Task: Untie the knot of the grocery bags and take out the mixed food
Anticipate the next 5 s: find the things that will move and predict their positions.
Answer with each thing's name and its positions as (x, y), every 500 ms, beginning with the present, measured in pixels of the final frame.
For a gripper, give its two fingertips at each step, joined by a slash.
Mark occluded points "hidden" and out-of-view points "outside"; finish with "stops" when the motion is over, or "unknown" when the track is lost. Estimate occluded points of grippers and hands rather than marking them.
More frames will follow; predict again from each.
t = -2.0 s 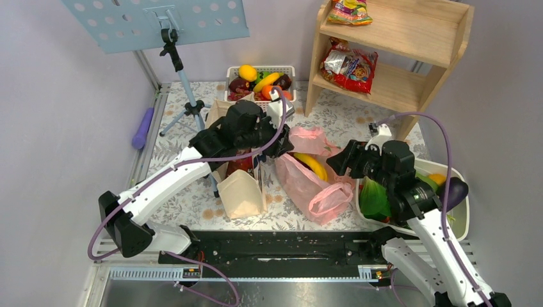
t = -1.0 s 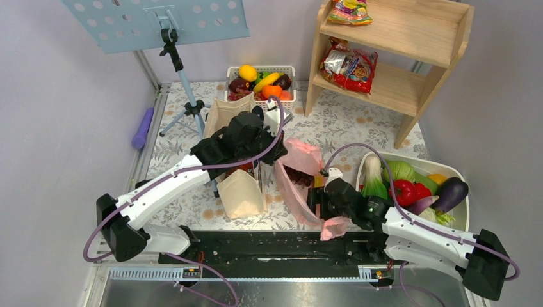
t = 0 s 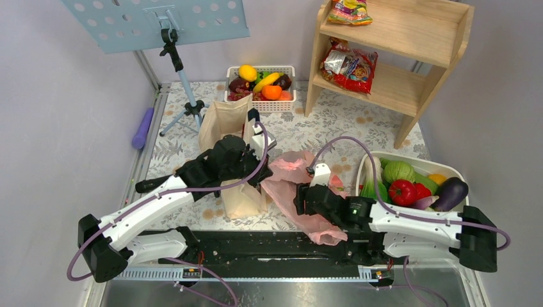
bunch of dark red grapes: hidden hidden hidden hidden hidden (297, 182) (304, 178) (311, 168) (293, 168) (294, 168) (305, 147)
robot's left gripper: (273, 173)/(273, 173) (274, 173)/(274, 174) (274, 174)/(274, 174) (273, 174)/(274, 174) (273, 173)/(273, 173) (273, 173)/(273, 173) (266, 165)/(281, 182) (271, 146)/(283, 172) (295, 154)/(300, 183) (299, 168)/(300, 173) (304, 149)/(306, 154)
robot's right gripper: (294, 200)/(308, 196) (288, 180)/(309, 178) (292, 177)/(309, 176) (292, 173)/(307, 174) (303, 179)/(303, 179) (303, 177)/(303, 177) (308, 169)/(308, 169) (316, 157)/(316, 157) (295, 154)/(295, 154) (295, 151)/(295, 151) (317, 146)/(330, 139)

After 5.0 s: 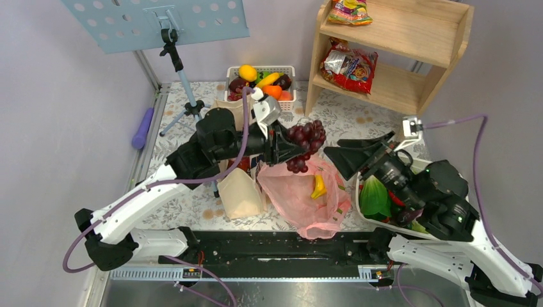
bunch of dark red grapes: (305, 145) (306, 73) (294, 69) (286, 72) stops
light blue music stand: (171, 64) (171, 64) (171, 64) (171, 64) (171, 64) (171, 64) (171, 64) (171, 64) (168, 65) (161, 68) (168, 66)
robot's left gripper: (305, 143)/(308, 148) (303, 70)/(307, 73) (289, 64)/(293, 66) (281, 69)/(285, 69) (283, 69)/(287, 70) (283, 67)/(287, 67) (274, 64)/(284, 64) (265, 69)/(281, 67) (262, 68)/(282, 67) (263, 62)/(285, 67) (280, 99)/(299, 111)
robot's right gripper: (323, 146)/(336, 139) (340, 151)/(358, 146) (339, 154)/(359, 151) (319, 163)/(340, 161) (310, 167)/(330, 163) (307, 167)/(328, 163) (305, 167)/(326, 164) (304, 168)/(326, 164) (305, 167)/(327, 163) (314, 173)/(336, 169) (316, 186)/(336, 182)

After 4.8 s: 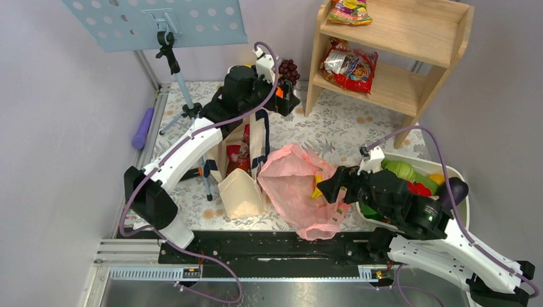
bunch of yellow bananas: (318, 186) (318, 186) (317, 190) hidden hidden hidden (309, 173) (313, 176) (307, 181) (312, 168) (304, 164)
robot's left gripper: (277, 89)/(298, 99) (286, 121)/(302, 139) (280, 156)/(292, 174) (291, 172)/(291, 173) (290, 172)/(291, 172) (290, 172)/(290, 172) (289, 170)/(290, 171) (284, 167)/(284, 167) (274, 158)/(274, 159) (266, 150)/(283, 169) (269, 141)/(282, 170)
robot's right gripper: (317, 184)/(338, 180) (313, 189)/(332, 185) (301, 199)/(320, 194) (310, 193)/(325, 192) (308, 190)/(326, 190) (311, 185)/(322, 185) (312, 181)/(314, 181) (323, 189)/(325, 189) (325, 196)/(326, 196) (322, 188)/(323, 187) (317, 176)/(319, 175)

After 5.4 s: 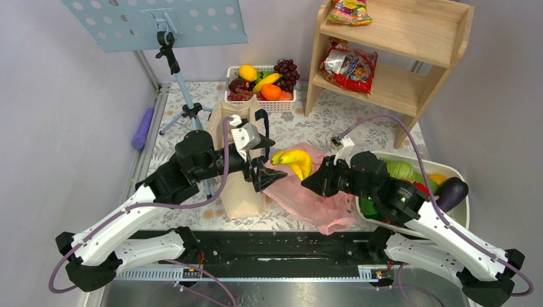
pink plastic bag: (309, 187) (309, 187) (309, 187) (309, 187) (310, 187) (316, 183) (331, 175) (343, 171) stops
beige canvas tote bag: (237, 159) (237, 159) (237, 159) (237, 159) (237, 159) (246, 156) (276, 154) (301, 158) stops
bunch of yellow bananas: (293, 164) (287, 164) (268, 148) (234, 128) (220, 124) (218, 123) (224, 117) (240, 101) (244, 82) (246, 77) (246, 75)
red Doritos chip bag: hidden hidden (239, 163) (239, 163) (239, 163) (248, 159) (280, 156) (308, 162) stops
crimson snack packet: hidden hidden (239, 151) (239, 151) (239, 151) (246, 149) (273, 147) (300, 152) stops
robot's left gripper: (276, 144)/(288, 173) (281, 153)/(283, 158) (258, 134)/(264, 140) (213, 117)/(220, 120) (202, 119)/(210, 120) (199, 118)/(207, 120) (207, 111)/(214, 113) (220, 97)/(227, 97) (235, 80)/(241, 81) (240, 69)/(246, 71) (250, 65)/(255, 68)
robot's right gripper: (303, 182)/(304, 181) (296, 188)/(297, 188) (286, 192)/(300, 182) (260, 201)/(273, 188) (245, 190)/(254, 182) (255, 176)/(255, 176) (325, 155)/(325, 155) (354, 161)/(354, 161) (354, 164)/(354, 164) (353, 164)/(353, 164) (347, 161)/(347, 161)

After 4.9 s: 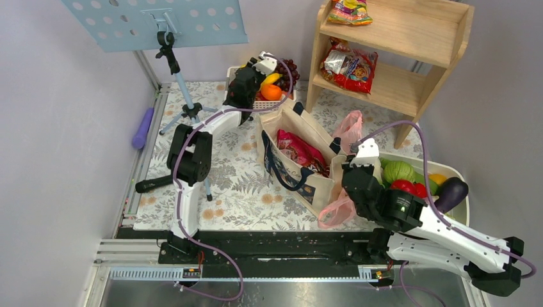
red Doritos chip bag: (308, 160) (306, 158) (306, 158) (306, 158) (306, 158) (305, 162) (301, 171) (290, 176) (284, 176) (281, 172) (283, 161)
crimson snack packet: (301, 152) (300, 150) (300, 150) (300, 150) (300, 151) (298, 154) (295, 158) (289, 164) stops
robot's left gripper: (250, 64)/(254, 67) (241, 61)/(253, 67) (241, 64)/(261, 75) (264, 66)/(284, 79) (275, 94)/(294, 108) (261, 109)/(277, 118) (268, 127)/(268, 127) (255, 144)/(255, 145) stops
robot's right gripper: (348, 161)/(348, 161) (344, 160)/(344, 160) (342, 160)/(342, 160) (339, 164)/(361, 163) (343, 169)/(371, 168) (334, 169)/(361, 164) (293, 159)/(318, 151) (274, 174)/(299, 166) (274, 187)/(296, 181) (285, 183)/(285, 183) (293, 147)/(293, 147)

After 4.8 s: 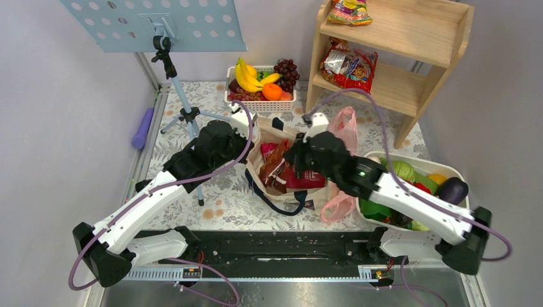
red Doritos chip bag: (276, 166) (299, 150) (297, 143) (293, 138) (289, 137) (288, 141) (275, 140) (277, 145) (276, 156) (297, 147) (335, 122)
robot's left gripper: (253, 144)/(254, 144) (249, 141)/(255, 145) (245, 132)/(264, 154) (281, 143)/(298, 162) (279, 136)/(299, 149) (286, 148)/(289, 150) (274, 144)/(277, 146) (276, 147)/(278, 149) (274, 156)/(275, 159) (275, 160)/(276, 164) (257, 140)/(270, 158)
robot's right gripper: (285, 154)/(285, 154) (304, 141)/(304, 141) (308, 132)/(308, 132) (293, 125)/(293, 125) (288, 127)/(288, 127) (285, 137)/(306, 130) (286, 164)/(302, 148) (275, 168)/(293, 150) (280, 167)/(294, 148) (276, 167)/(277, 163) (312, 134)/(316, 133)

